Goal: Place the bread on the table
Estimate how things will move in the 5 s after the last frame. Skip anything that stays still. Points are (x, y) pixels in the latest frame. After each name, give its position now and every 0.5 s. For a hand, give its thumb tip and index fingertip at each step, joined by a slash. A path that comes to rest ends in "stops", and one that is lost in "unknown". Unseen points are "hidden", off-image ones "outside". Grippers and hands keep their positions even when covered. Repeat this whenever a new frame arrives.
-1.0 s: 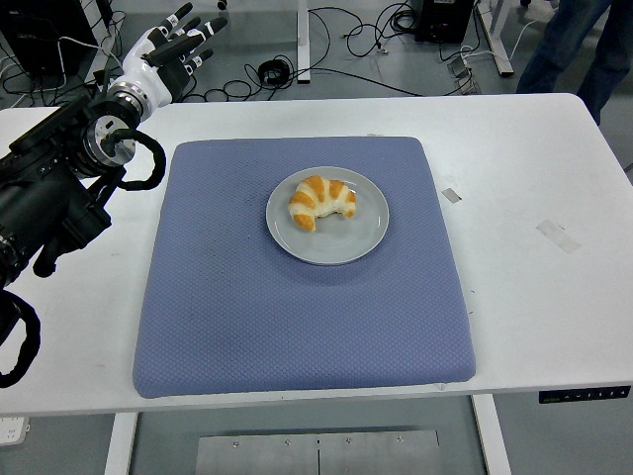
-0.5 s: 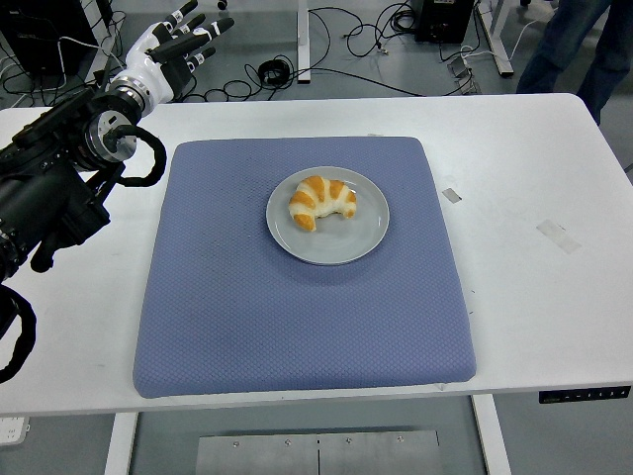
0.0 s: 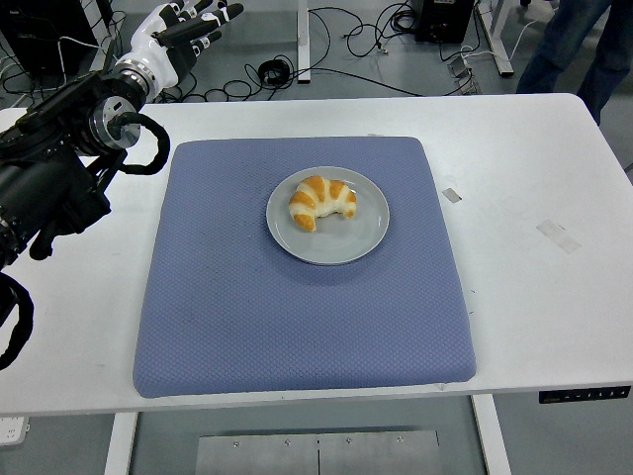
golden croissant bread: (322, 202) (322, 202) (322, 202) (322, 202) (322, 202) (322, 202) (322, 203) (321, 205) (274, 168) (245, 165) (220, 175)
white and black five-fingered robot hand: (242, 8)/(211, 0) (271, 44)/(232, 0) (278, 92)/(272, 22) (305, 141)/(318, 65) (323, 183)/(344, 112) (318, 212)/(341, 149) (328, 224)/(348, 175) (329, 206)/(344, 184) (282, 163)/(295, 144) (253, 160)/(264, 142) (228, 169)/(238, 152)

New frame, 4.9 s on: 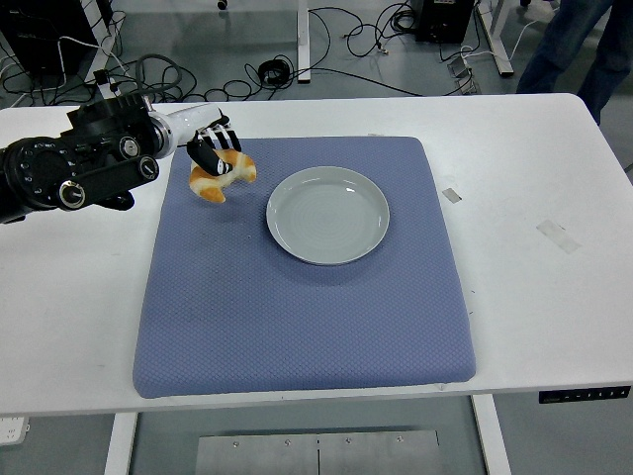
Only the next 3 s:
golden croissant bread: (223, 174) (213, 178) (202, 169) (207, 173) stops
white and black five-fingered robot hand: (230, 167)/(240, 150) (221, 173)/(231, 155) (219, 175)/(228, 125) (254, 119)/(239, 51) (283, 84)/(250, 36) (273, 63)/(235, 23) (234, 44)/(193, 21)

